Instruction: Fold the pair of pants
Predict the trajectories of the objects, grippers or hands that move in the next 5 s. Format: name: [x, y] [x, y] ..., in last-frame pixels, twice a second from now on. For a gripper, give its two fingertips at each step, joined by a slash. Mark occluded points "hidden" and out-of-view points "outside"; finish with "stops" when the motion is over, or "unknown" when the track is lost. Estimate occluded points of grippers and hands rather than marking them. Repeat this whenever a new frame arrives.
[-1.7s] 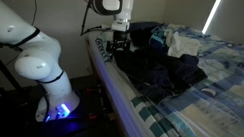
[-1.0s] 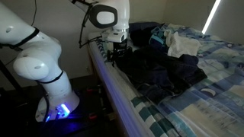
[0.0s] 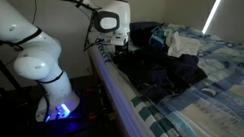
dark denim pants: [160, 73] [160, 73] [160, 73] [160, 73] [161, 72] [161, 72] [161, 71] [161, 71] [161, 70] [162, 68] [163, 65]
gripper: [119, 68]/[125, 66] [116, 69]/[127, 66] [120, 70]/[126, 68] [124, 68]/[124, 68] [123, 58]/[123, 58] [123, 49]/[123, 49] [126, 49]/[126, 49] [126, 49]/[126, 49] [129, 47]/[129, 47] [138, 40]/[138, 40] [146, 40]/[147, 39]

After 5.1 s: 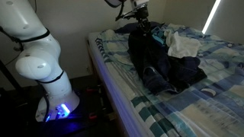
dark denim pants: [163, 65] [165, 61] [166, 60] [167, 61] [168, 61] [170, 62] [172, 63] stops
gripper: [148, 39]/[148, 39] [156, 36]/[156, 36] [157, 39]/[157, 39] [157, 39]/[157, 39] [162, 39]/[162, 39] [163, 44]/[163, 44] [163, 49]/[163, 49] [163, 50]/[163, 50] [161, 54]/[161, 53] [161, 54]/[161, 54] [164, 50]/[165, 48]

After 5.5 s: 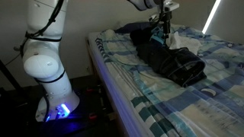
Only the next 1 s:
gripper: [168, 38]/[169, 33] [165, 32]/[167, 28] [163, 33]/[165, 29]

